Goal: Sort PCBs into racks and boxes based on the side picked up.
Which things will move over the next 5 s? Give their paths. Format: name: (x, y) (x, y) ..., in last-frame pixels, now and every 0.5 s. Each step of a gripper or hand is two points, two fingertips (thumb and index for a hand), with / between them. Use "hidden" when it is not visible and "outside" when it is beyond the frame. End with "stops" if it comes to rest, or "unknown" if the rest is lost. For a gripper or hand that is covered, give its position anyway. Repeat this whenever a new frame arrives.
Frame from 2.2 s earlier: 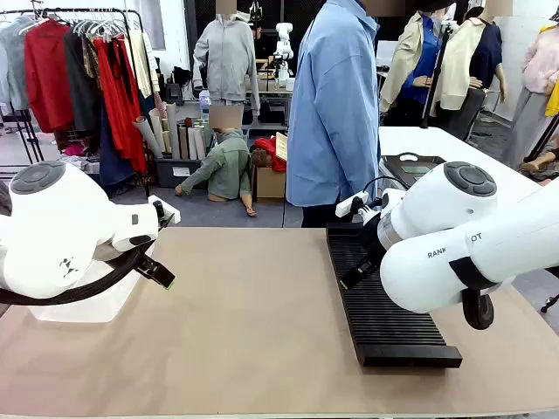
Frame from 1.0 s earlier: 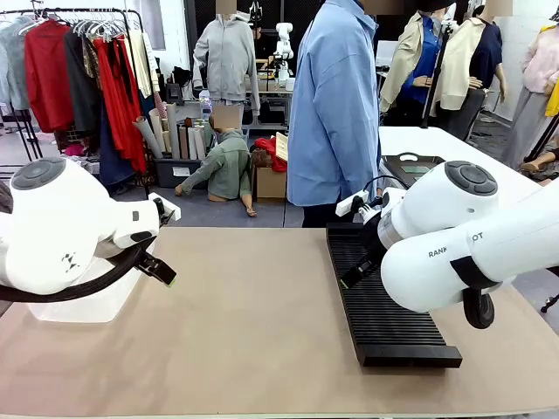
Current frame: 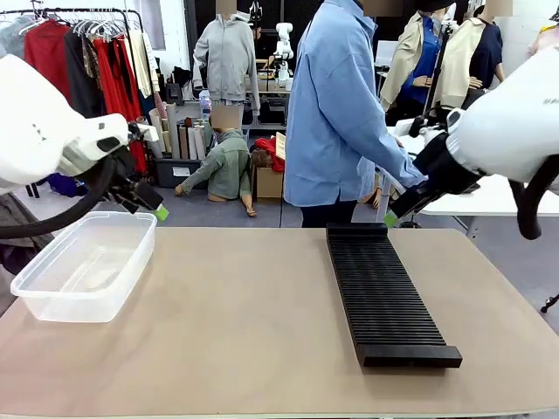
black tray: (424, 174) (416, 164) (395, 159) (342, 166) (283, 177) (251, 184) (247, 189) (253, 192) (257, 195) (259, 200) (259, 205)
green circuit board: hidden (419, 169) (387, 163) (311, 167) (252, 177) (220, 184) (219, 185) (230, 183) (246, 179) (253, 186) (252, 200)
green circuit board: hidden (410, 156) (399, 156) (354, 166) (301, 177) (269, 185) (265, 189) (271, 194) (276, 197) (279, 201) (279, 203)
hand on the left: outside (417, 173)/(413, 182) (362, 162)/(357, 170) (285, 158)/(282, 168) (226, 166)/(215, 175) (220, 175)/(189, 182) (230, 178)/(199, 185) (230, 179)/(215, 182) (246, 172)/(243, 172) (254, 177)/(259, 175) (252, 190)/(258, 187)
hand on the right: (397, 144)/(404, 147) (392, 140)/(399, 138) (404, 144)/(414, 147) (381, 156)/(393, 164) (336, 168)/(341, 178) (309, 175)/(310, 185) (306, 181)/(306, 191) (311, 188)/(312, 198) (310, 191)/(317, 203) (308, 194)/(320, 206) (305, 194)/(318, 206)
robot's left gripper: (164, 215)/(138, 209) (130, 188)/(111, 196) (92, 181)/(89, 199) (65, 180)/(65, 200) stops
robot's right gripper: (414, 209)/(389, 220) (437, 192)/(416, 192) (463, 195)/(459, 182) (484, 206)/(493, 186) (482, 208)/(491, 187) stops

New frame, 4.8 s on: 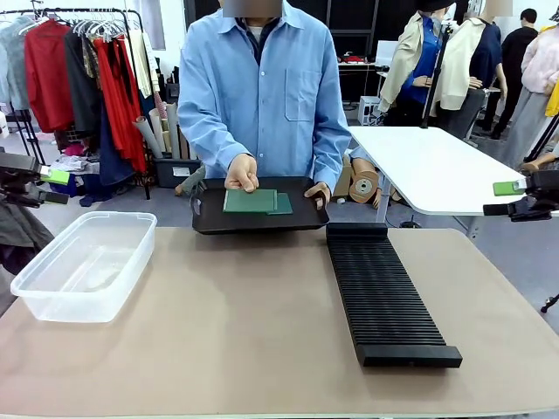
black tray: (259, 204) (259, 205) (263, 206) (267, 207) (271, 208) (269, 205) (268, 205) (268, 207) (264, 207) stops
green circuit board: (250, 201) (254, 200) (256, 201) (258, 202) (260, 203) (263, 203) (267, 204) stops
hand on the left: (251, 190)/(257, 188) (254, 189)/(259, 187) (256, 190)/(262, 188) (259, 191)/(264, 188) (261, 192)/(267, 189) (264, 192)/(270, 189) (267, 194)/(272, 191) stops
hand on the right: (306, 195)/(319, 207) (304, 194)/(318, 204) (307, 195)/(321, 206) (312, 197)/(326, 209) (316, 199)/(330, 211) (315, 199)/(330, 210) (313, 201)/(329, 208) (311, 203)/(327, 209) (308, 202)/(323, 210) (307, 202)/(321, 210) outside
robot's right gripper: (483, 211)/(493, 190) (468, 215)/(477, 194) (426, 211)/(432, 189) (391, 213)/(396, 192) (365, 215)/(370, 195) (341, 215)/(347, 193) (320, 210)/(323, 186) (301, 213)/(301, 189) (286, 213)/(286, 188) (285, 212)/(285, 189) (281, 206)/(281, 190)

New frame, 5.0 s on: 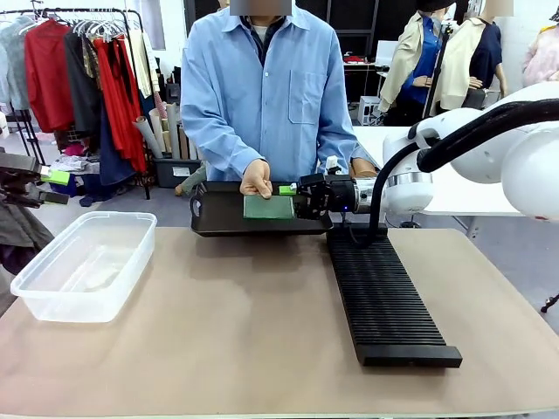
black tray: (261, 208) (260, 208) (260, 209) (261, 211) (261, 211) (254, 209) (249, 209) (247, 208) (249, 207) stops
green circuit board: (268, 206) (268, 205) (267, 204) (268, 205) (268, 205) (268, 205) (268, 205) (276, 204) (296, 202) (339, 206) (372, 231)
green circuit board: (279, 209) (279, 209) (279, 209) (280, 211) (280, 211) (274, 209) stops
hand on the left: (267, 196)/(271, 192) (266, 196)/(270, 191) (266, 195)/(269, 190) (266, 196)/(270, 191) (263, 186)/(260, 194) (210, 199)/(202, 201) (186, 203)/(176, 203) (185, 202)/(175, 202) (188, 201)/(178, 200) stops
robot's right gripper: (281, 206)/(281, 190) (280, 202)/(280, 199) (279, 201)/(279, 200) (280, 201)/(280, 201) (280, 201)/(280, 201) (280, 201)/(280, 201) (280, 201)/(280, 201) (280, 201)/(280, 201) (307, 197)/(307, 196) (354, 202)/(355, 202) (386, 226)/(386, 226)

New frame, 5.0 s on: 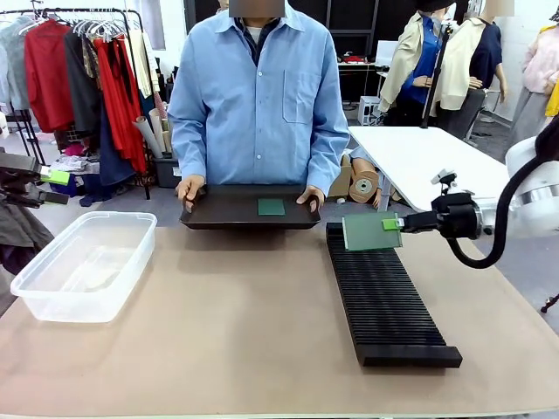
green circuit board: (372, 231) (389, 235) (378, 232) (376, 237) (374, 247) (373, 251) stops
hand on the right: (298, 202)/(313, 209) (297, 203)/(312, 210) (297, 203)/(312, 211) (297, 204)/(313, 212) (298, 203)/(313, 212) (299, 204)/(314, 212) (299, 204)/(314, 212) (299, 204)/(314, 213) (298, 205)/(314, 213) (298, 205)/(314, 213) (286, 201)/(306, 210)
robot's right gripper: (386, 226)/(386, 226) (402, 229)/(402, 229) (391, 227)/(391, 228) (388, 232)/(388, 232) (386, 243)/(386, 243) (384, 247)/(385, 247) stops

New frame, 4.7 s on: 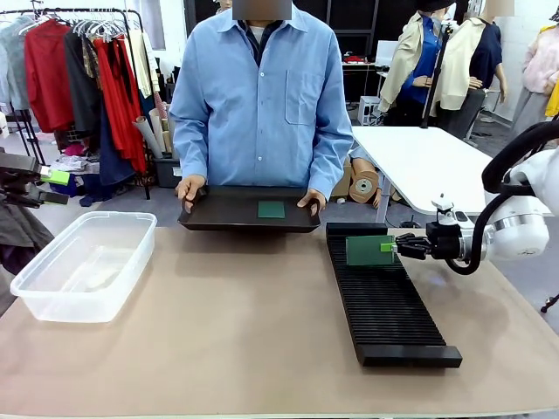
green circuit board: (271, 209) (271, 209) (270, 208) (269, 206) (267, 204) (264, 203) (261, 198) (262, 186) (261, 176) (259, 168) (254, 172)
hand on the right: (298, 205)/(314, 213) (278, 199)/(301, 208) (265, 195)/(292, 204) (264, 195)/(287, 204) (263, 195)/(283, 204) (266, 193)/(280, 200) (268, 187)/(279, 193) (266, 176)/(277, 182) (262, 165)/(273, 172) (258, 156)/(267, 163) (252, 158)/(262, 164)
robot's right gripper: (382, 246)/(382, 247) (382, 248)/(382, 248) (383, 249)/(383, 250) (383, 249)/(383, 250) (385, 248)/(390, 253) (388, 243)/(397, 253) (388, 244)/(398, 254) (388, 244)/(398, 254) (388, 244)/(398, 254) (389, 227)/(399, 236) (391, 206)/(403, 211)

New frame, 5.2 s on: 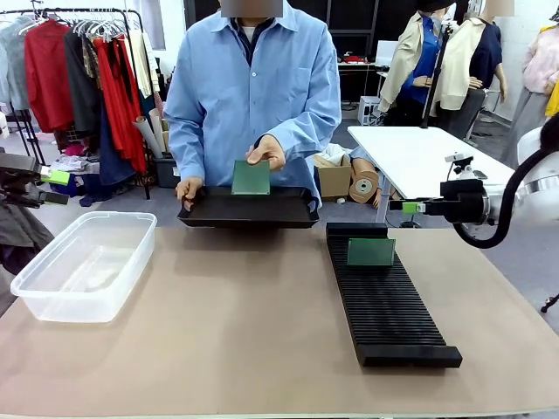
green circuit board: (251, 177) (250, 189) (252, 187) (249, 184) (250, 185) (250, 187) (249, 189) (247, 192) (245, 195) stops
hand on the right: (250, 161)/(259, 168) (249, 172)/(259, 176) (251, 170)/(260, 175) (249, 167)/(258, 172) (250, 167)/(259, 173) (250, 170)/(260, 175) (249, 172)/(259, 177) (248, 174)/(258, 179) (246, 177)/(256, 181) stops
robot's left gripper: (67, 179)/(67, 199) (67, 180)/(67, 199) (67, 180)/(67, 199) (67, 179)/(67, 199) (99, 178)/(100, 199) (136, 181)/(138, 202) (165, 182)/(167, 201) (194, 180)/(196, 199) (222, 179)/(224, 197) (237, 188)/(237, 206) (245, 188)/(245, 204)
robot's right gripper: (390, 206)/(404, 207) (391, 212)/(401, 190) (394, 206)/(402, 178) stops

